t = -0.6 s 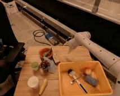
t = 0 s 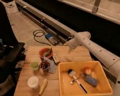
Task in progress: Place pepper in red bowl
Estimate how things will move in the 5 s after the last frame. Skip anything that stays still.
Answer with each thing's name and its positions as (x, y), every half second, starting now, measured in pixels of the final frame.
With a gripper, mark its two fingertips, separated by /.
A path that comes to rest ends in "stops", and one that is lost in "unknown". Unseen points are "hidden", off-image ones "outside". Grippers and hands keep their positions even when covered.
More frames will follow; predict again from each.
robot's right gripper: (67, 53)/(63, 44) (67, 53)/(63, 44) (67, 53)/(63, 44) (67, 53)/(63, 44) (66, 50)/(60, 42) (56, 49)/(50, 41) (52, 49)/(45, 41) (55, 50)/(49, 43) (53, 51)/(47, 44) (51, 50)/(46, 43) (53, 50)/(48, 43)

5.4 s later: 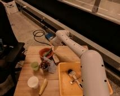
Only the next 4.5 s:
green pepper: (48, 53) (47, 52) (47, 52) (46, 50) (45, 45) (47, 44) (48, 48) (47, 51) (48, 53) (48, 53)
robot's right gripper: (53, 50)/(48, 43) (52, 50)/(48, 44) (50, 48)/(50, 47) (50, 46)/(50, 45) (51, 42)/(50, 41) (53, 40)/(52, 40) (53, 43)/(53, 43) (52, 48)/(51, 46) (54, 52)/(49, 45) (55, 53)/(48, 44)

